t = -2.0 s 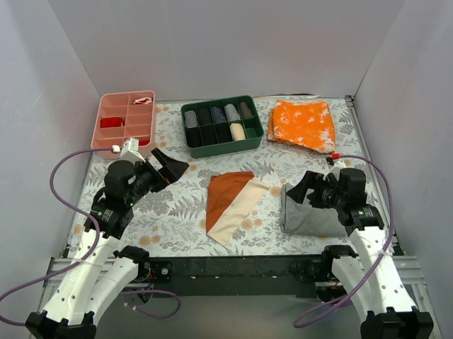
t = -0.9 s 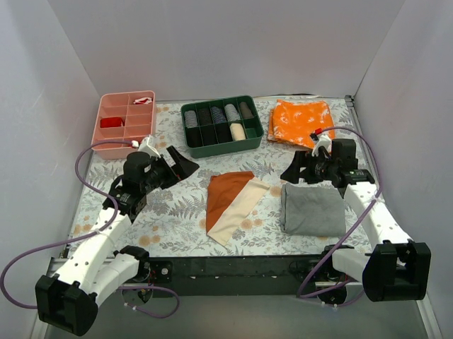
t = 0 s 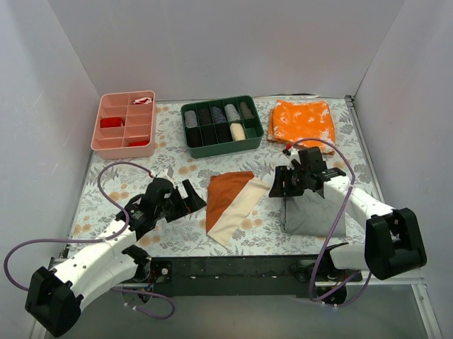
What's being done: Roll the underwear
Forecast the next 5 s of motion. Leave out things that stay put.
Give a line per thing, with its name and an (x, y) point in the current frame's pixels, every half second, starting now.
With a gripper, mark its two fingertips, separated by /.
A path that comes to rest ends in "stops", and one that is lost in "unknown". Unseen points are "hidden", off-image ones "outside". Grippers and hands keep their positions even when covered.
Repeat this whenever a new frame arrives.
folded grey cloth: (314, 211) (314, 211) (322, 206) (331, 201) (337, 197) stops
robot's left gripper: (186, 211)/(205, 202) (184, 212)/(205, 203) (185, 203)/(206, 193) (189, 200)/(212, 192) (190, 199)/(213, 194) (190, 197)/(213, 191) (193, 215)/(212, 207) (208, 241)/(224, 235) (205, 244)/(220, 239) (211, 239)/(218, 237) (212, 231)/(213, 230)
robot's right gripper: (269, 194)/(280, 194) (282, 193)/(294, 194) (299, 203)/(313, 208) (312, 197)/(328, 200) (321, 189)/(339, 187) (303, 169)/(323, 166) (269, 177)/(278, 177) (262, 185)/(270, 186) (262, 185)/(271, 186) (262, 185)/(269, 186) (265, 183)/(265, 183)

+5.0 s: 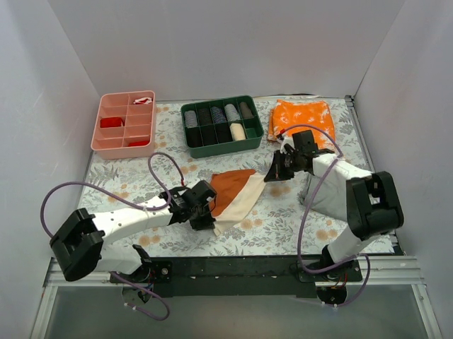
rust-orange underwear with cream waistband: (234, 198) (239, 193) (237, 214) (243, 223) (237, 210) (231, 196) (231, 196) (231, 196) (232, 198) (236, 204) (238, 206)
robot's left gripper: (212, 226)/(214, 225) (210, 197)/(211, 197) (199, 208)/(200, 207) (208, 216)/(210, 216) (204, 193)/(205, 192) (185, 180)/(198, 168) (185, 177)/(201, 163) (198, 189)/(205, 182) (192, 195)/(198, 190) (186, 197)/(196, 189) (203, 176)/(209, 173)
robot's right gripper: (265, 179)/(265, 179) (270, 173)/(270, 173) (278, 200)/(278, 200) (272, 189)/(272, 189) (266, 180)/(266, 180) (255, 147)/(262, 153) (262, 167)/(267, 169) (260, 186)/(260, 186) (264, 187)/(264, 187) (272, 205)/(272, 205) (264, 187)/(264, 187)

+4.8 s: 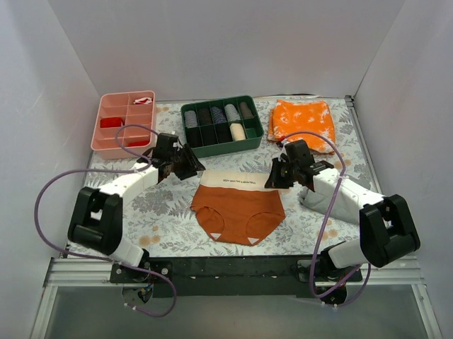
rust-orange underwear with cream waistband: (239, 206) (238, 206) (235, 205) (233, 204) stops
robot's left gripper: (197, 173)/(205, 168) (205, 176)/(211, 173) (201, 176)/(207, 173) (185, 182)/(197, 174) (196, 178)/(204, 174) (195, 178)/(202, 174) (192, 177)/(199, 173) (190, 179)/(201, 173) (191, 177)/(201, 171) (190, 199)/(196, 195) (183, 207)/(187, 203)
robot's right gripper: (265, 186)/(265, 186) (265, 195)/(265, 195) (265, 202)/(265, 202) (252, 204)/(252, 204) (225, 220)/(225, 220) (211, 230)/(211, 230) (216, 237)/(216, 237) (208, 232)/(210, 230) (234, 190)/(234, 190) (237, 182)/(237, 182) (240, 183)/(240, 183)

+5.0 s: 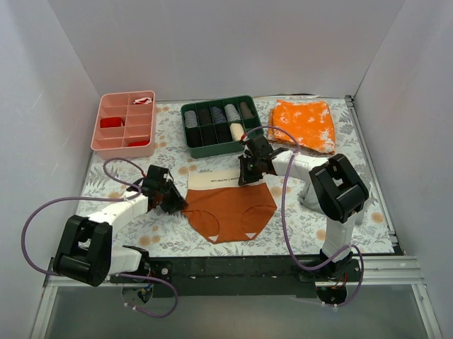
robot's left gripper: (182, 207)/(186, 204) (177, 189)/(195, 177) (196, 170)/(217, 159) (224, 169)/(247, 162) (223, 168)/(246, 162) (231, 161)/(254, 154) (251, 163)/(271, 159) (258, 169)/(273, 166) (259, 174)/(270, 171) (258, 175)/(266, 173) (259, 175)/(261, 175)
robot's right gripper: (239, 183)/(239, 183) (237, 162)/(253, 159) (268, 188)/(285, 193) (274, 199)/(287, 202) (272, 202)/(289, 205) (271, 200)/(286, 204) (273, 205)/(285, 208) (274, 209)/(283, 211) (273, 206)/(280, 208) (271, 204)/(276, 206) (272, 204)/(274, 205)

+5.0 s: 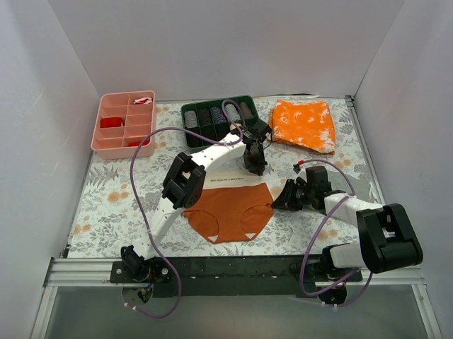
rust-orange underwear with cream waistband: (228, 204) (228, 204) (231, 203) (240, 198) (241, 198) (236, 199) (232, 200) (231, 199) stops
robot's left gripper: (259, 175)/(261, 175) (260, 175)/(262, 175) (262, 173)/(263, 173) (271, 162)/(272, 162) (264, 163)/(265, 162) (240, 160)/(242, 159) (222, 168)/(223, 167) (213, 170)/(214, 169) (216, 169)/(217, 169) (216, 167)/(217, 167) (211, 166)/(220, 163)
robot's right gripper: (272, 204)/(274, 205) (274, 201)/(274, 201) (279, 201)/(279, 201) (286, 197)/(286, 197) (278, 197)/(278, 197) (253, 203)/(253, 203) (230, 207)/(230, 207) (222, 208)/(222, 208) (215, 203)/(215, 203) (212, 200)/(212, 200) (214, 200)/(224, 198)

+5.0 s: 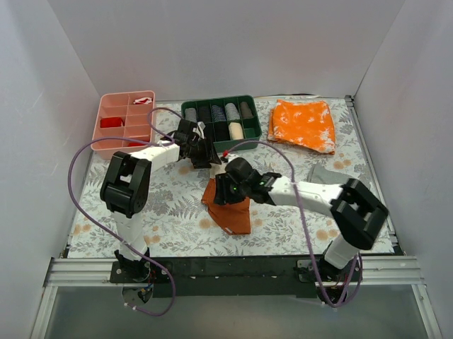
robot's left gripper: (211, 166)/(220, 163) (202, 171)/(215, 166) (197, 196)/(209, 191) (202, 198)/(210, 195) (207, 199)/(210, 198) (206, 195)/(207, 194) (203, 196)/(204, 195) (202, 198)/(204, 197) (202, 202)/(203, 202) (204, 213)/(206, 212) (196, 194)/(209, 190)
robot's right gripper: (214, 200)/(224, 198) (254, 192)/(261, 193) (245, 205)/(246, 205) (239, 210)/(240, 210) (238, 212)/(239, 212) (239, 210)/(240, 210) (239, 212)/(240, 212) (235, 225)/(236, 225) (243, 231)/(243, 231) (252, 236)/(253, 236) (246, 227)/(247, 226)

